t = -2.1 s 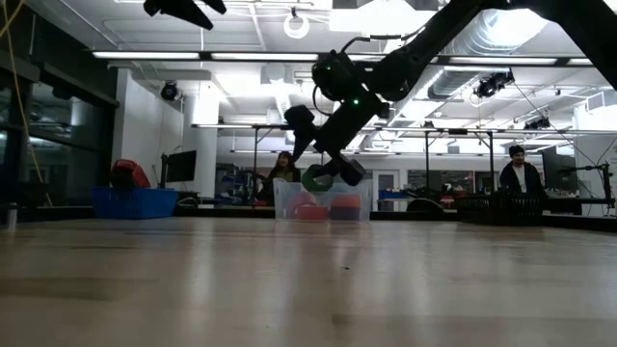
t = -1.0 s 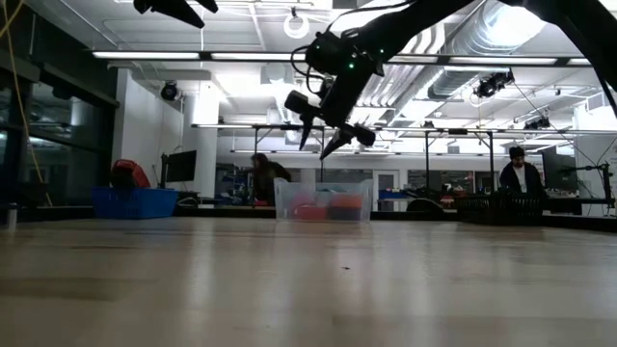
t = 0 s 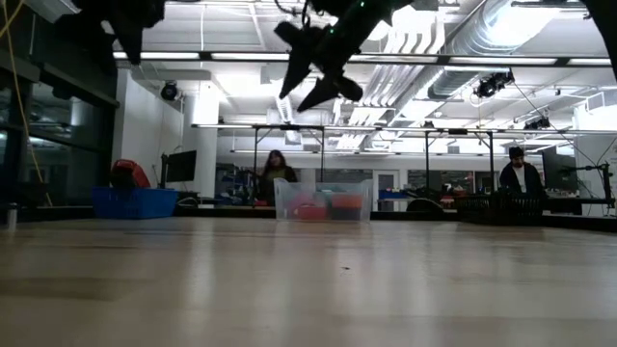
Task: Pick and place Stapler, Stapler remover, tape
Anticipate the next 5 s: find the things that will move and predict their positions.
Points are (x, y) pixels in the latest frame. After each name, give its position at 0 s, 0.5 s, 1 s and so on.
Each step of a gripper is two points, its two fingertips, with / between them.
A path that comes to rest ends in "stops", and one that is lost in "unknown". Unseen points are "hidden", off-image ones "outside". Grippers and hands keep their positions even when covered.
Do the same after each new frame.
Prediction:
robot's left gripper: (119, 81)/(141, 67) (43, 111)/(71, 102) outside outside outside outside outside (60, 189)/(74, 185) (205, 20)/(214, 9) outside outside
robot's right gripper: (280, 102)/(297, 114) (292, 71)/(307, 83) (293, 55)/(307, 68) (292, 51)/(305, 64) (293, 51)/(306, 64) (293, 51)/(306, 64) (292, 49)/(303, 62) (290, 37)/(295, 53) (275, 4)/(276, 27) outside outside

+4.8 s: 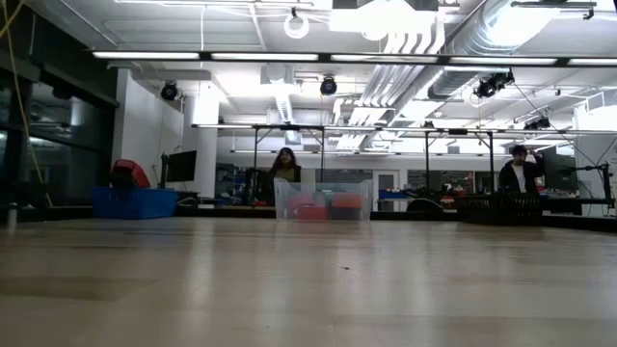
small grey staple remover: hidden hidden hidden hidden hidden hidden hidden hidden hidden (236, 3) (276, 60)
robot's right gripper: outside outside outside outside outside outside outside outside outside outside (269, 56)/(274, 61)

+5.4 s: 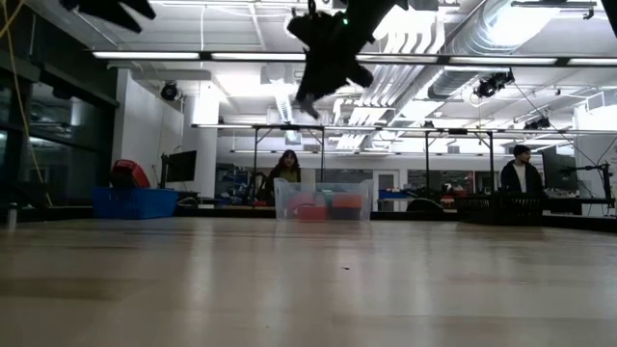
small grey staple remover: (308, 106) (355, 126) (401, 147) (446, 166) (481, 178) (493, 183) (499, 189) (504, 195) stops
robot's left gripper: (144, 30)/(158, 16) (145, 66)/(147, 36) (141, 68)/(133, 30) (139, 89)/(130, 52) (134, 103)/(126, 68) (134, 106)/(127, 72) (135, 107)/(130, 72) (131, 101)/(119, 62) (139, 55)/(100, 4) (147, 50)/(117, 7) (150, 69)/(125, 31)
robot's right gripper: (297, 93)/(303, 96) (329, 127)/(337, 129) (386, 140)/(394, 139) (443, 164)/(452, 162) (478, 170)/(488, 167) (484, 175)/(505, 168) (476, 177)/(506, 166) (437, 167)/(463, 151) (401, 110)/(425, 119) (461, 53)/(461, 87) (472, 55)/(466, 87)

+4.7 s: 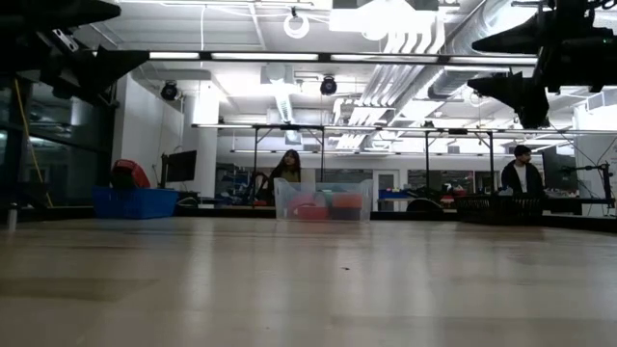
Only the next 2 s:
robot's left gripper: (147, 51)/(118, 8) (149, 79)/(124, 44) (148, 87)/(123, 54) stops
robot's right gripper: (468, 50)/(466, 83) (477, 77)/(469, 105) stops

